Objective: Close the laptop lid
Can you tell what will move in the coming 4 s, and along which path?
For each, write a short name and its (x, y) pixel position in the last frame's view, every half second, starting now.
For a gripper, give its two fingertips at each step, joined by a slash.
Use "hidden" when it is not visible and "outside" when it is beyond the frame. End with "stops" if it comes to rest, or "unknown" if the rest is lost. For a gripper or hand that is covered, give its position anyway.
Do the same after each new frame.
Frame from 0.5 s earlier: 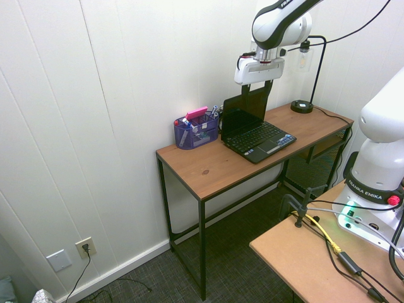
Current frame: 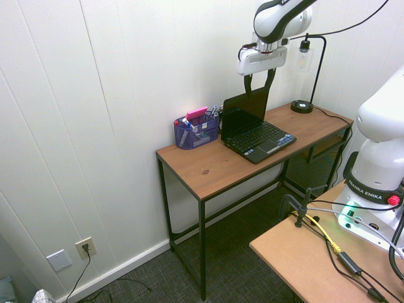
black laptop: (255, 126) (255, 126) (255, 126) (255, 126) (255, 126) (257, 128) (258, 133) (259, 139) (260, 142)
robot gripper: (249, 97)/(266, 93) (242, 92)/(257, 89) (236, 86)/(247, 85) (238, 92)/(243, 91) (244, 97)/(246, 96) (250, 102)/(252, 102) (255, 115)/(257, 114) (261, 130)/(263, 129) (264, 138)/(266, 138)

